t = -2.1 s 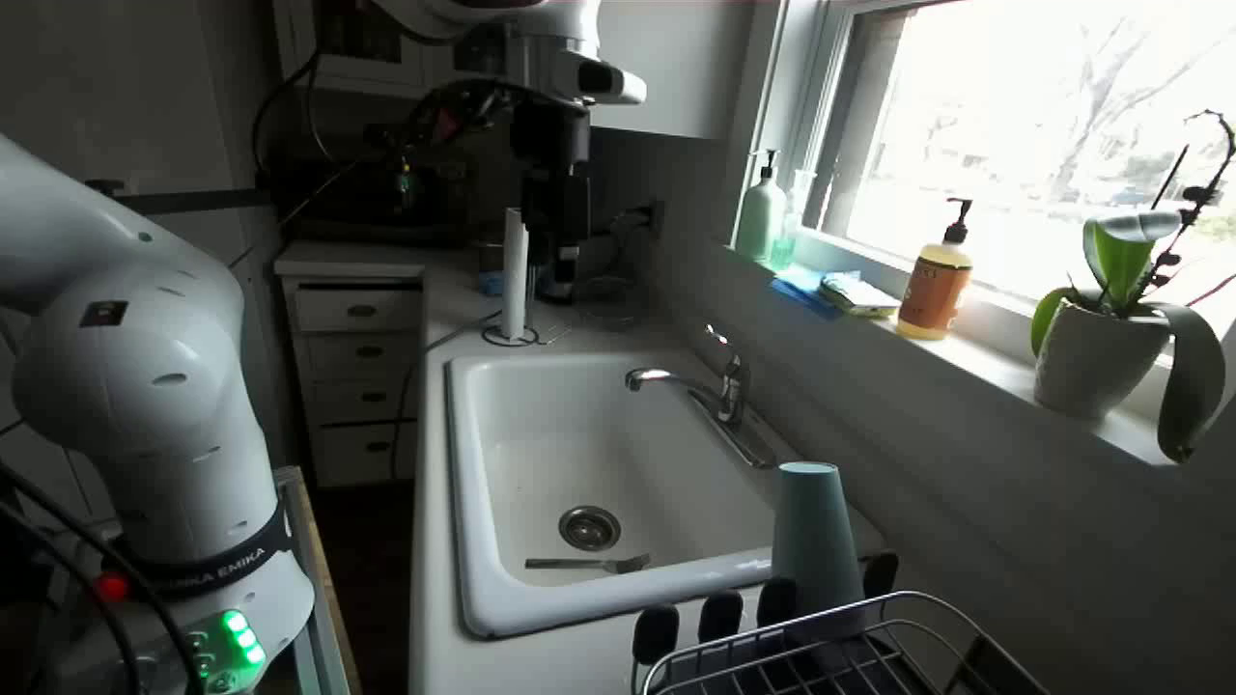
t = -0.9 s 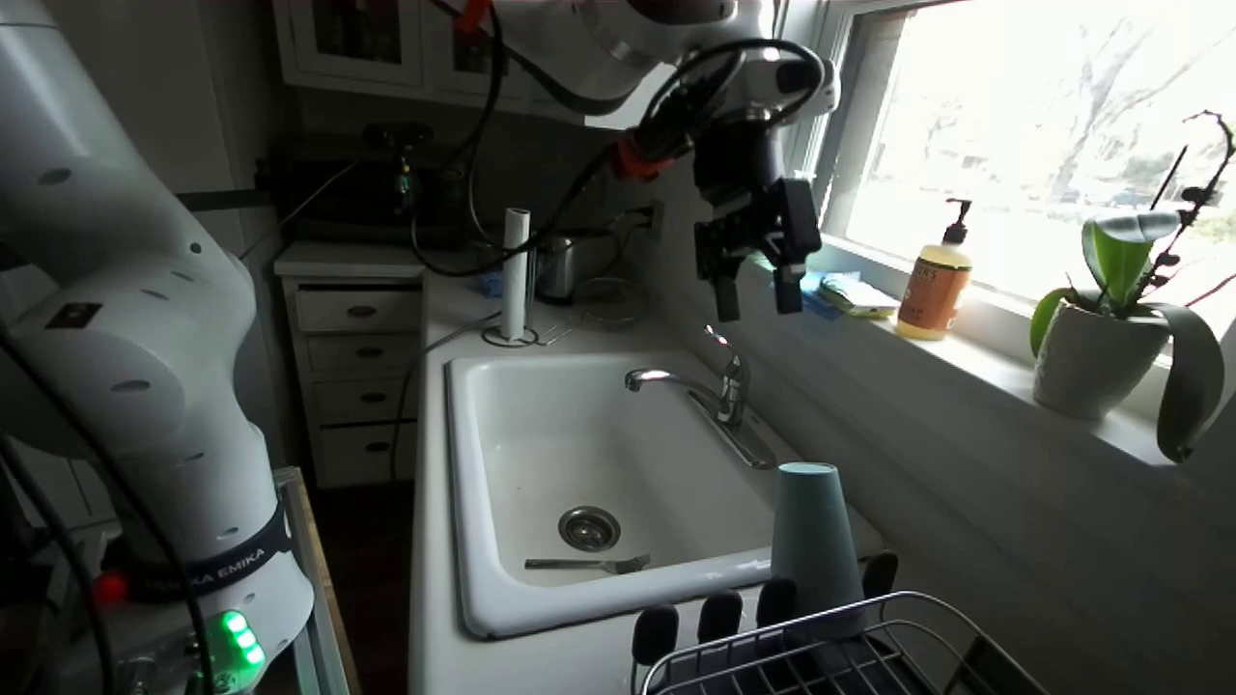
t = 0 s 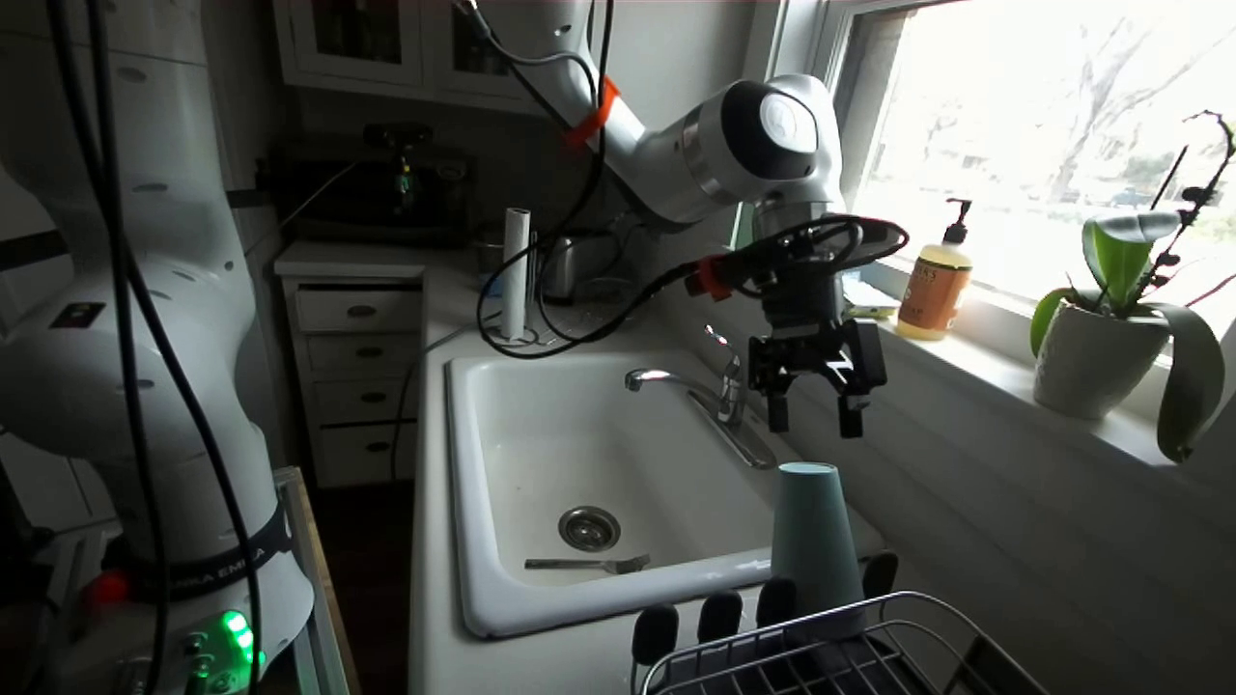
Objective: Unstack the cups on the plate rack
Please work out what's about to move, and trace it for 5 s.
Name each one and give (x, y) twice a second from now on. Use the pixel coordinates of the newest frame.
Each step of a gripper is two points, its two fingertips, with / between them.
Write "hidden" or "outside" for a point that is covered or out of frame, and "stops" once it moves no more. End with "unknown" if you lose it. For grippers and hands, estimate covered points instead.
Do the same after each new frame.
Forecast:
light blue cup: (817, 552) (817, 552) (817, 552) (817, 552) (820, 547) (822, 528) (830, 518) (839, 508) (846, 490) (859, 472) (860, 442)
light blue cup: hidden hidden hidden hidden hidden (823, 543) (830, 546) (839, 550) (840, 560) (840, 574) (837, 586)
gripper: (848, 435)/(781, 430) (837, 468)/(771, 459) (841, 477)/(775, 466) (831, 485)/(785, 477) (833, 479)/(788, 472) (840, 461)/(798, 456) (845, 447)/(804, 445) (851, 441)/(811, 440) (860, 425)/(819, 425) (870, 405)/(829, 407) (881, 389)/(838, 393)

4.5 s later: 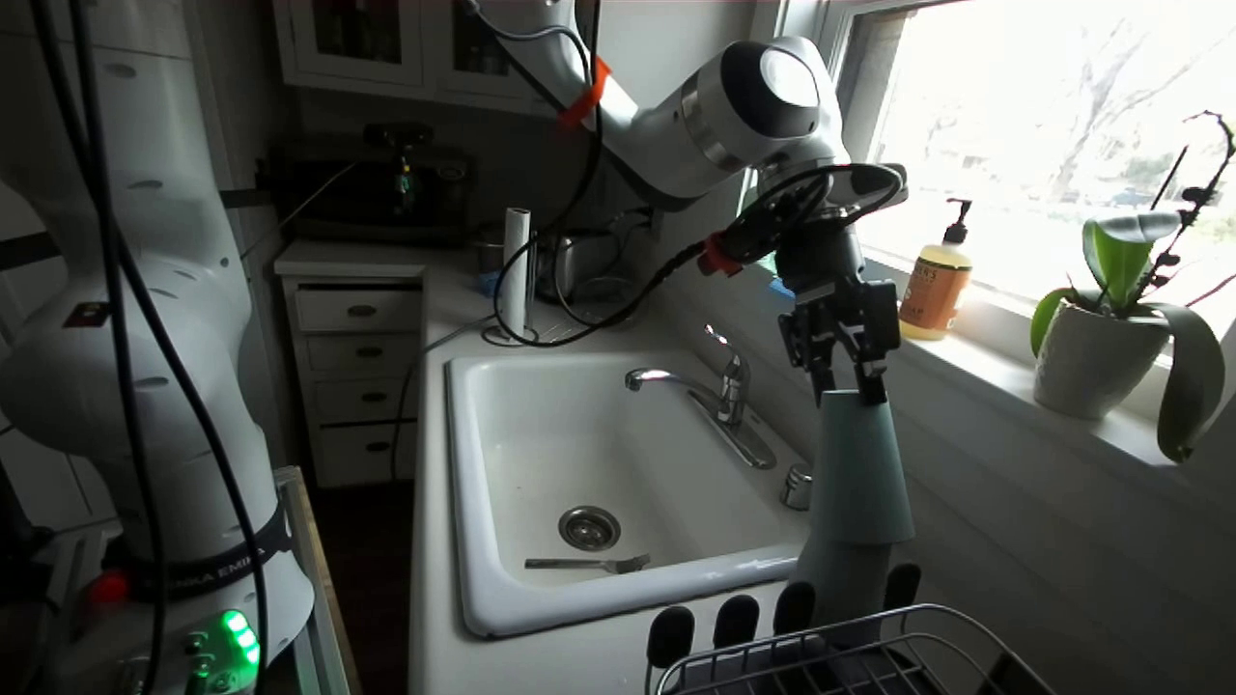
light blue cup: (859, 471) (860, 440) (844, 411) (715, 400) (673, 459) (676, 515) (675, 548) (669, 570) (672, 587) (659, 623) (659, 625)
gripper: (871, 404)/(830, 406) (881, 388)/(839, 392) (858, 342)/(820, 343) (737, 344)/(712, 336) (699, 389)/(675, 380) (699, 455)/(676, 436) (704, 492)/(682, 468) (705, 511)/(684, 485) (707, 531)/(687, 502) (706, 544)/(679, 503) (720, 492)/(686, 455)

